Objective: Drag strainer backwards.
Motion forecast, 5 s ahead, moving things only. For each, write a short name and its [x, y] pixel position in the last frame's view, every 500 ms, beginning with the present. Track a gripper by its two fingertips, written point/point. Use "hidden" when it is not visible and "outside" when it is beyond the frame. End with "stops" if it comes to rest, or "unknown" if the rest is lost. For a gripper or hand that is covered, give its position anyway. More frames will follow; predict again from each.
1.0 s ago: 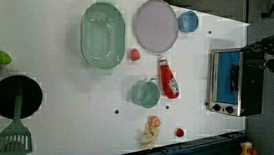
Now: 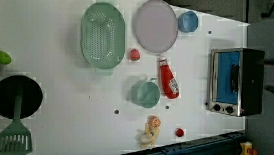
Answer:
green oval strainer: [104, 36] [104, 36] [104, 36] [104, 38] [104, 40] [103, 43] [103, 49] [103, 59] [103, 70] [103, 81] [103, 93]
black robot gripper: outside [150, 58]/[165, 82] [124, 43]/[132, 68] [112, 45]/[118, 69] [100, 48]/[104, 70] [93, 50]/[96, 72] [94, 56]/[97, 78] [95, 66]/[100, 88] [96, 77]/[101, 99] [94, 89]/[99, 111] [92, 100]/[98, 123]

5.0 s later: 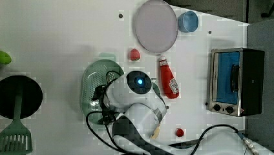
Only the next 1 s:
green oval strainer: [103, 92] [102, 100] [101, 108]
black robot gripper: [92, 99]/[98, 122] [90, 107]/[96, 130] [87, 115]/[94, 138]

